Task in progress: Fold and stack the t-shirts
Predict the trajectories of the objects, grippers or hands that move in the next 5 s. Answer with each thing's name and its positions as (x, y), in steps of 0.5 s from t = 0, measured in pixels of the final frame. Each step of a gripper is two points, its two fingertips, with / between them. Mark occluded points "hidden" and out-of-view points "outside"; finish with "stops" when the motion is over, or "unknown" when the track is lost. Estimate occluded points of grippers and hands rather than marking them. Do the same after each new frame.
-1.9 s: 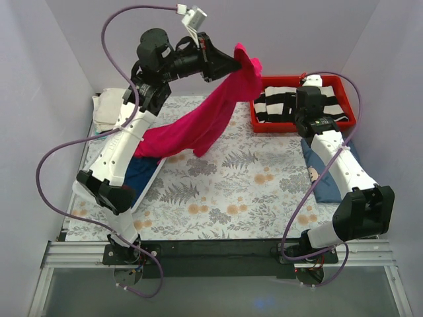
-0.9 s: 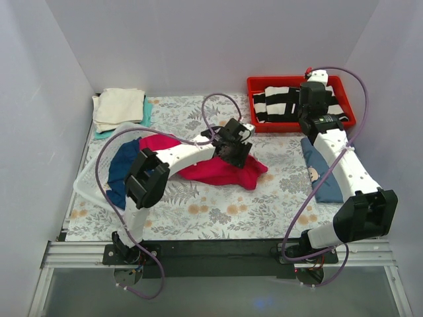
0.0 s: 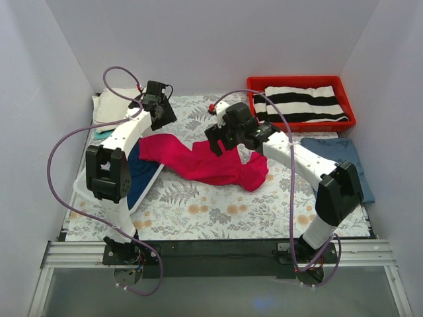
magenta t-shirt: (206, 163) (200, 165) (200, 167) (225, 167) (236, 168) (237, 168) stops
white laundry basket: (120, 169) (113, 176) (105, 183) (94, 194) (90, 198) (90, 198) (89, 197) (87, 195) (81, 194) stops
dark blue t-shirt: (132, 173) (125, 180) (119, 186) (107, 196) (102, 201) (102, 201) (101, 200) (100, 197) (94, 196) stops
robot's left gripper: (162, 127)/(173, 122) (157, 135)/(167, 129) (138, 138)/(147, 131) (120, 143)/(128, 135) (107, 135)/(115, 127) (130, 125)/(138, 118) (152, 150)/(161, 144) (149, 173)/(159, 167) (136, 174)/(146, 168) (134, 164)/(143, 158) (164, 149)/(172, 145)
robot's right gripper: (211, 150)/(225, 138) (202, 177)/(214, 165) (215, 179)/(218, 176) (247, 171)/(247, 171) (256, 168)/(256, 168) (254, 166)/(254, 166) (253, 164)/(253, 164) (253, 163)/(253, 163) (252, 166)/(252, 166) (251, 168)/(252, 168) (243, 159)/(250, 157)

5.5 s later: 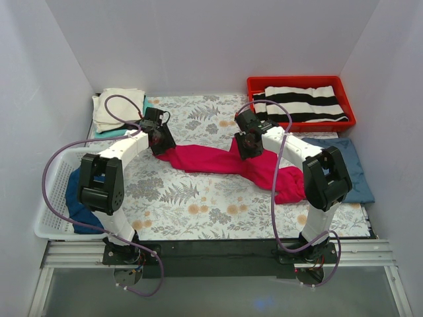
magenta t-shirt: (241, 168) (241, 168) (231, 160) (228, 160) (224, 165) (222, 168) (222, 171) stops
robot's left gripper: (166, 152)/(174, 148) (169, 156)/(175, 153) (165, 132)/(167, 131) (155, 115)/(157, 115) (134, 154)/(136, 153) (128, 173)/(129, 172) (127, 185)/(128, 184) (127, 182)/(129, 181) (130, 177)/(132, 175) (129, 188)/(130, 187) (130, 201)/(131, 200)
robot's right gripper: (243, 159)/(251, 157) (246, 157)/(253, 155) (253, 152)/(261, 150) (255, 145)/(264, 144) (247, 142)/(255, 140) (246, 141)/(255, 140) (248, 145)/(248, 145) (258, 138)/(258, 138) (263, 123)/(263, 123) (259, 144)/(264, 143) (250, 142)/(257, 141)

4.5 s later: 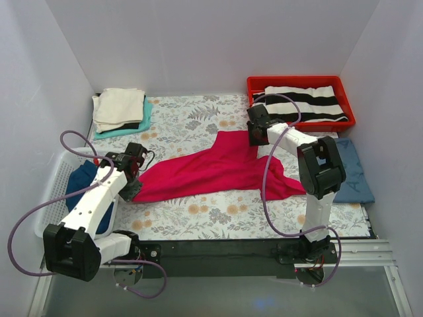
magenta t-shirt: (222, 171) (220, 172) (220, 172) (220, 172) (220, 172) (220, 172) (221, 183) (221, 188) stops
robot's left gripper: (129, 200)/(130, 198) (130, 202)/(131, 200) (126, 189)/(135, 180) (140, 174)/(150, 167) (147, 176)/(157, 170) stops
robot's right gripper: (254, 144)/(260, 143) (248, 140)/(255, 139) (260, 146)/(260, 146) (274, 136)/(274, 136) (256, 144)/(261, 144) (245, 158)/(250, 157) (259, 177)/(262, 176) (261, 157)/(269, 156) (266, 153)/(275, 154) (261, 150)/(268, 151) (262, 150)/(262, 150)

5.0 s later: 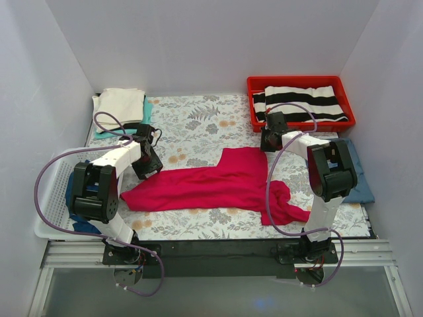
magenta t-shirt: (221, 188) (223, 188) (251, 174) (255, 172) (247, 163) (239, 165) (235, 171) stops
robot's left gripper: (147, 178)/(157, 173) (147, 174)/(158, 168) (153, 158)/(164, 152) (167, 156)/(168, 155) (164, 130)/(165, 129) (146, 138)/(148, 137) (141, 178)/(150, 171) (148, 166)/(155, 160) (149, 171)/(156, 166) (151, 169)/(156, 166) (153, 165)/(155, 164)
robot's right gripper: (262, 150)/(263, 150) (271, 154)/(271, 154) (306, 121)/(306, 121) (302, 137)/(302, 137) (302, 137)/(302, 137) (304, 132)/(304, 132) (305, 135)/(305, 135) (304, 137)/(304, 137) stops

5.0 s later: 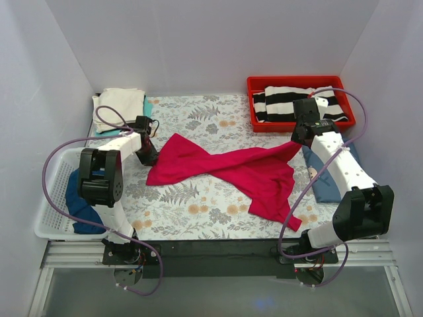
magenta t-shirt: (235, 171) (246, 149) (220, 98) (238, 90) (243, 144) (242, 151) (241, 155) (241, 158) stops
robot's left gripper: (153, 165)/(155, 164) (150, 113)/(152, 112) (134, 49)/(135, 47) (114, 39)/(116, 38) (149, 121)/(150, 120) (161, 128)/(162, 127) (160, 129)/(164, 125) (162, 143)/(166, 139) (163, 146)/(167, 142) (166, 140)/(167, 139) (162, 112)/(163, 111)
robot's right gripper: (303, 140)/(303, 140) (309, 102)/(309, 102) (321, 51)/(321, 51) (383, 36)/(383, 36) (338, 53)/(338, 53) (299, 91)/(299, 91) (299, 81)/(299, 81) (298, 85)/(298, 85) (298, 85)/(298, 85) (298, 86)/(298, 86) (303, 85)/(303, 85)

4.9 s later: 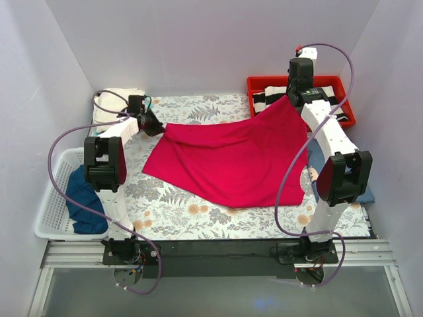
magenta t-shirt: (241, 158) (239, 160) (238, 163) (236, 166) (235, 167) (235, 168) (235, 168) (235, 168) (235, 168) (235, 168) (233, 150)
robot's left gripper: (165, 130)/(166, 130) (154, 87)/(155, 86) (154, 173)/(155, 172) (149, 186)/(154, 181) (161, 165)/(166, 162) (164, 168)/(169, 165) (164, 166)/(169, 163) (167, 164)/(172, 161) (167, 167)/(172, 165) (168, 166)/(169, 165) (159, 109)/(161, 108)
robot's right gripper: (299, 88)/(299, 88) (313, 75)/(313, 75) (325, 113)/(325, 113) (322, 122)/(322, 122) (319, 124)/(319, 124) (318, 126)/(318, 126) (316, 127)/(316, 127) (316, 128)/(316, 128) (315, 128)/(315, 128) (315, 128)/(315, 128) (325, 98)/(325, 98)

